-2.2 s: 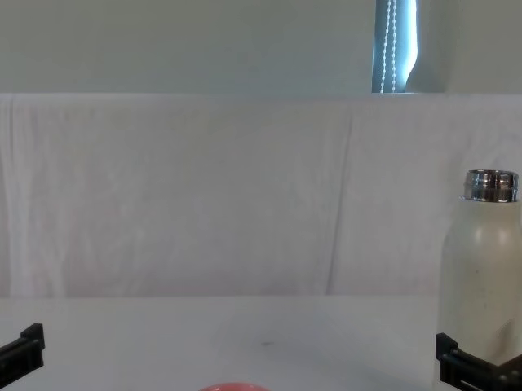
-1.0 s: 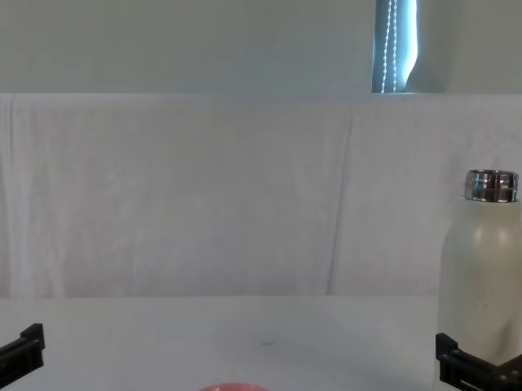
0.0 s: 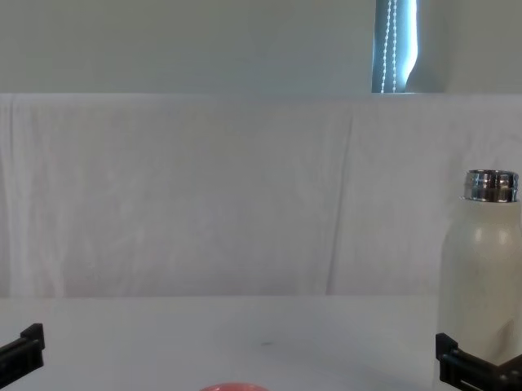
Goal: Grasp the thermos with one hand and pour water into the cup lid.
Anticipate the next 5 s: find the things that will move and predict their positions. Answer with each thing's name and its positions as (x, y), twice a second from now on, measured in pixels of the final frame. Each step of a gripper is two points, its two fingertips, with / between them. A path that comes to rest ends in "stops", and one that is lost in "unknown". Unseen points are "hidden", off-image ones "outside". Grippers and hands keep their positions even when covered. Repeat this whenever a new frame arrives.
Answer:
right gripper: (441, 345)/(520, 328) (441, 345)/(520, 328) (441, 345)/(520, 328) (441, 345)/(520, 328) (443, 345)/(520, 330) (460, 342)/(520, 336) (459, 340)/(520, 338) (456, 352)/(520, 350) (453, 351)/(520, 347) (447, 344)/(520, 339) (438, 338)/(519, 334)

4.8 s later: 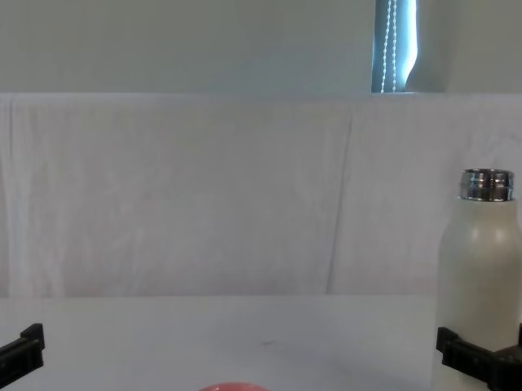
cream thermos with steel neck: (479, 291) (469, 289) (473, 290) (476, 290) (478, 290) (479, 290) (480, 290) (478, 285) (479, 270) (484, 265) (483, 271)
right gripper: (442, 338)/(520, 334) (433, 338)/(515, 333) (432, 341)/(517, 338) (431, 345)/(519, 343) (431, 344)/(520, 343) (432, 344)/(520, 343) (432, 344)/(520, 343) (431, 336)/(520, 335) (434, 316)/(520, 312) (445, 315)/(520, 299) (450, 323)/(520, 295)

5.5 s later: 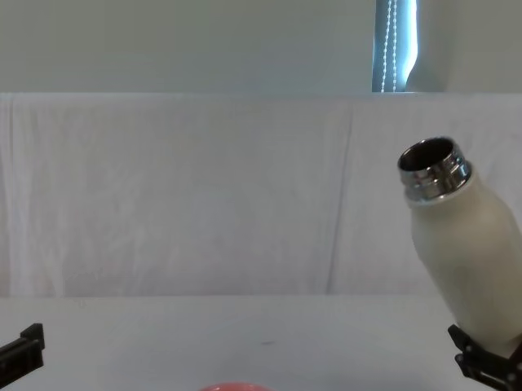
cream thermos with steel neck: (481, 277) (465, 285) (442, 308) (418, 325) (398, 332) (382, 335) (375, 333) (368, 332) (365, 333) stops
right gripper: (454, 332)/(520, 292) (451, 340)/(520, 266) (438, 364)/(498, 274) (441, 382)/(480, 280) (433, 384)/(460, 281) (420, 383)/(442, 280) (414, 378)/(431, 277) (407, 374)/(421, 274) (406, 374)/(417, 275) (405, 377)/(412, 278) (405, 375)/(411, 275)

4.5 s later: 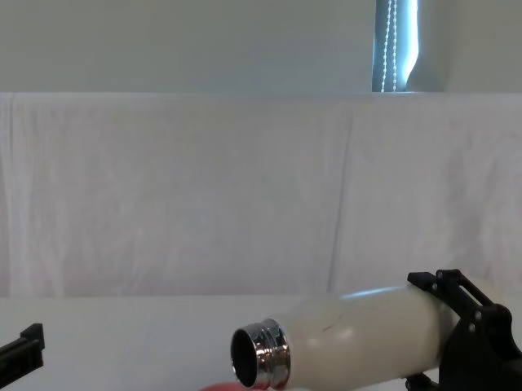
right gripper: (405, 377)/(412, 278) (405, 375)/(411, 275) (406, 371)/(411, 273) (407, 370)/(412, 271) (405, 367)/(409, 268) stops

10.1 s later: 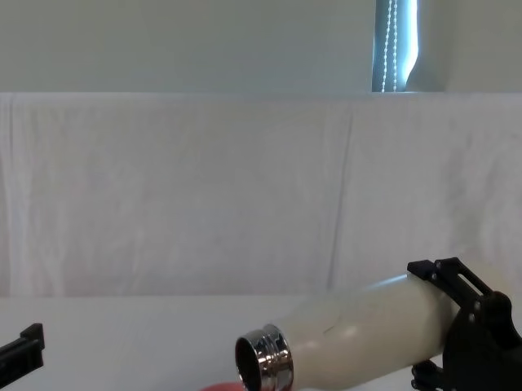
cream thermos with steel neck: (368, 332) (368, 331) (369, 328) (369, 320) (396, 288) (446, 263) (496, 256) (519, 256) (512, 265) (505, 273) (501, 279)
right gripper: (412, 365)/(411, 267) (412, 364)/(411, 266) (411, 364)/(412, 266) (405, 362)/(417, 264) (400, 342)/(444, 254) (429, 325)/(492, 265) (474, 319)/(520, 295) (494, 316)/(520, 306) (480, 319)/(520, 314) (465, 322)/(520, 323) (457, 324)/(520, 327)

